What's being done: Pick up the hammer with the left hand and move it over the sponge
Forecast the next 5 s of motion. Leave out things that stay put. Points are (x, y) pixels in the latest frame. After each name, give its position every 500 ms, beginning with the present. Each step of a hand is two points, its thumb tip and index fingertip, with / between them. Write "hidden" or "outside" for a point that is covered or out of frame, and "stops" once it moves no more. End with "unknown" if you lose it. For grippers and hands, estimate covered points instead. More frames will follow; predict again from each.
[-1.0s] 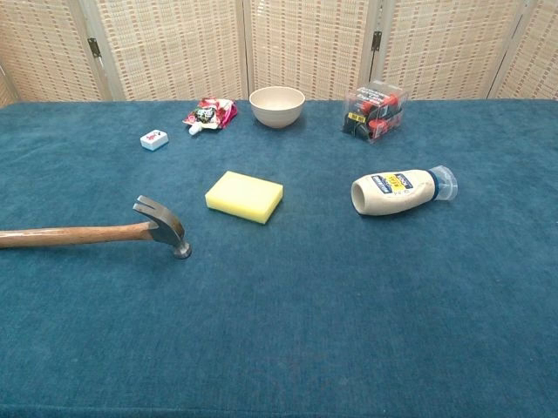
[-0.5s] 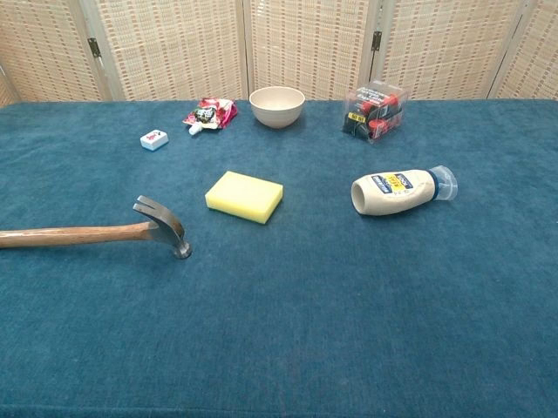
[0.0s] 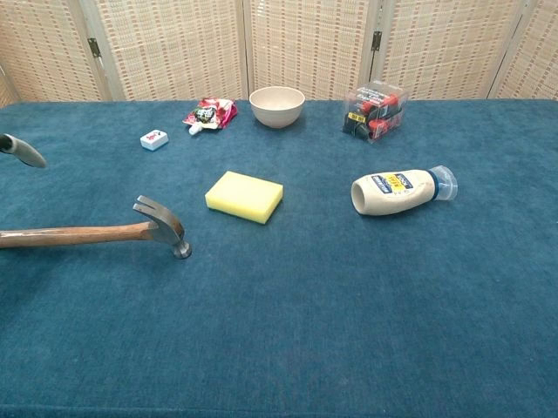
claw hammer with wooden handle: (99, 233) (99, 233) (99, 233) (99, 233) (99, 234) (97, 228) (104, 184) (126, 148) (156, 154) (159, 148) (145, 161)
left robot hand: (0, 228)/(45, 166) (87, 257)/(126, 202) (104, 265)/(135, 225) (100, 245)/(121, 229) (100, 240)/(118, 233) (99, 235)/(113, 244) (105, 190)/(124, 198) (127, 155)/(148, 162) (158, 161)/(175, 167) (161, 155)/(177, 162) (146, 169)/(166, 175)

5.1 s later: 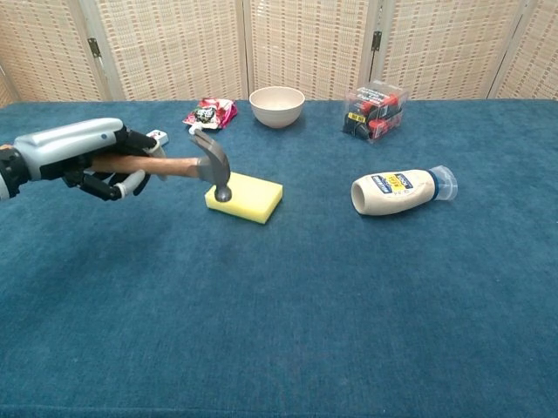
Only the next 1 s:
claw hammer with wooden handle: (141, 165) (138, 248) (132, 257)
left robot hand: (143, 172)/(164, 179) (133, 229)/(180, 161) (50, 201)/(83, 125)

